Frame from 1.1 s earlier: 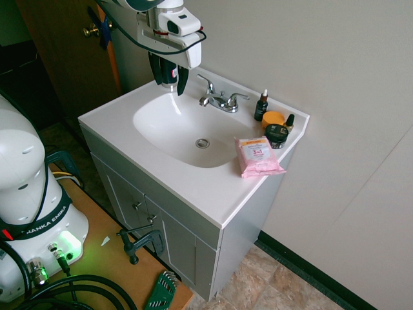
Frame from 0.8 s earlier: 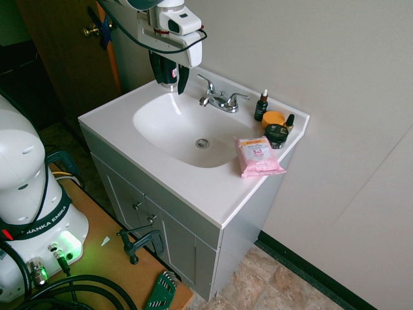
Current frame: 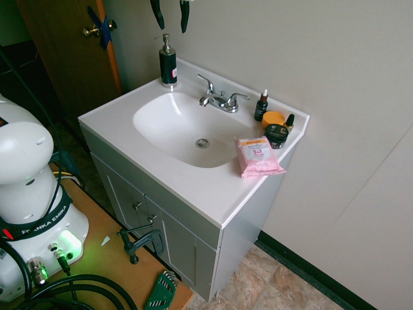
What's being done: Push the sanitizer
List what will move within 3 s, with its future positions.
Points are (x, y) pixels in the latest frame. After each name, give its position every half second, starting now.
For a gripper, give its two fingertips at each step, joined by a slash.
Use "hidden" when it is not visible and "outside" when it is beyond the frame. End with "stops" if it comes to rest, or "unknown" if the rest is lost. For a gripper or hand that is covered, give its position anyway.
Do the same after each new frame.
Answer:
gripper: (185, 29)/(165, 25) (179, 23)/(164, 21) (174, 24)/(166, 23) (169, 31)/(169, 31) (166, 34)/(166, 34) (172, 28)/(172, 28) (183, 50)/(182, 49)

